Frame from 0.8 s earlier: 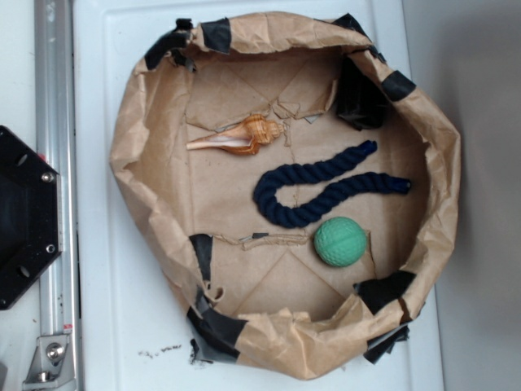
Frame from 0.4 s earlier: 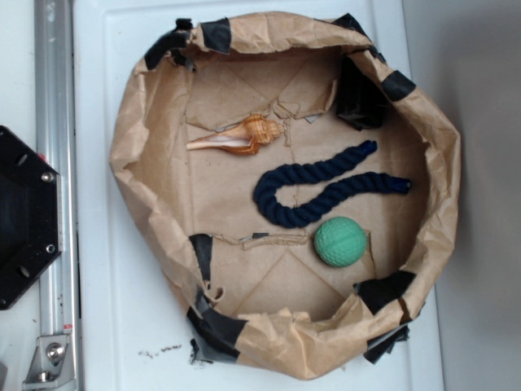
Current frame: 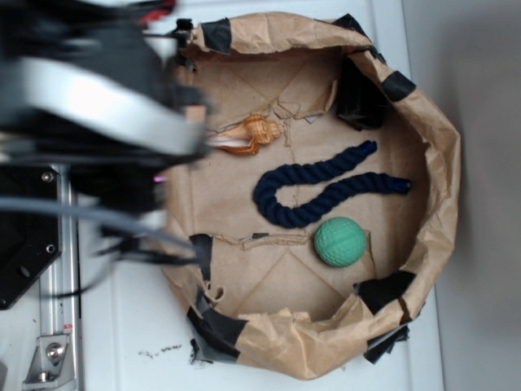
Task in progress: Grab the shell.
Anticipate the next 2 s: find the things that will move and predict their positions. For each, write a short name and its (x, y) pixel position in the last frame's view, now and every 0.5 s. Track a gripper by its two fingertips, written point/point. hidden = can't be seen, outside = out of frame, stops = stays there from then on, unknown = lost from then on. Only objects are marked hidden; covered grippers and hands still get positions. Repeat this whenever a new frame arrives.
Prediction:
black robot gripper: (134, 163)/(145, 57) (184, 165)/(194, 76) (233, 168)/(243, 95) (239, 155)/(243, 116) (239, 142)/(243, 110)

